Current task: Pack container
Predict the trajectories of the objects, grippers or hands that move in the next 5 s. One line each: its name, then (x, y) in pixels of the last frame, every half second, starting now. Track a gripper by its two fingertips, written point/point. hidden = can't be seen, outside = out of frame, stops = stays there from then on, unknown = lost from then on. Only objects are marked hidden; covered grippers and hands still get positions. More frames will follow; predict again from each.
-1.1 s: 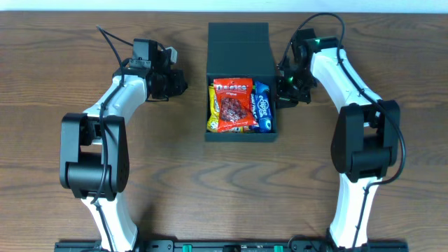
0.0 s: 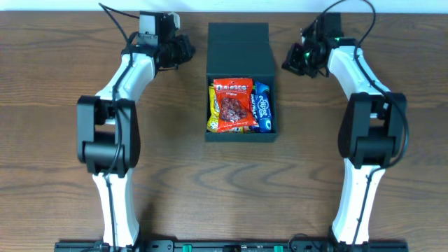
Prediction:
dark green box with hinged lid: (241, 83) (241, 83) (241, 82) (241, 74) (242, 78) (242, 108) stops
left gripper: (195, 51)/(195, 49) (199, 57)/(199, 54) (204, 62)/(204, 59) (205, 53)/(205, 50) (205, 42)/(205, 39) (206, 52)/(206, 50) (197, 74)/(197, 71) (169, 179)/(188, 147) (160, 237)/(179, 197) (165, 239)/(181, 199) (122, 193)/(153, 173)
right gripper: (282, 65)/(283, 68) (278, 64)/(279, 67) (274, 63)/(275, 65) (275, 46)/(275, 53) (285, 46)/(285, 55) (300, 50)/(300, 52) (314, 48)/(314, 50) (305, 133)/(324, 162) (291, 217)/(309, 251) (287, 215)/(302, 250) (287, 215)/(302, 250)

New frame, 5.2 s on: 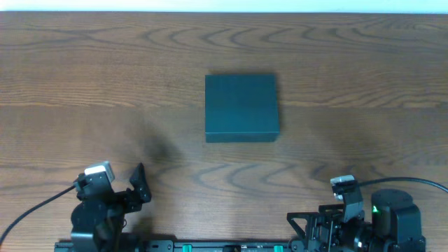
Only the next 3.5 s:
left gripper: (105, 175)/(141, 163) (112, 165)/(148, 157) stops
right gripper: (287, 215)/(302, 250) (287, 215)/(302, 250) (287, 215)/(302, 250) (306, 191)/(303, 218) (322, 177)/(288, 185) (313, 176)/(281, 186) stops

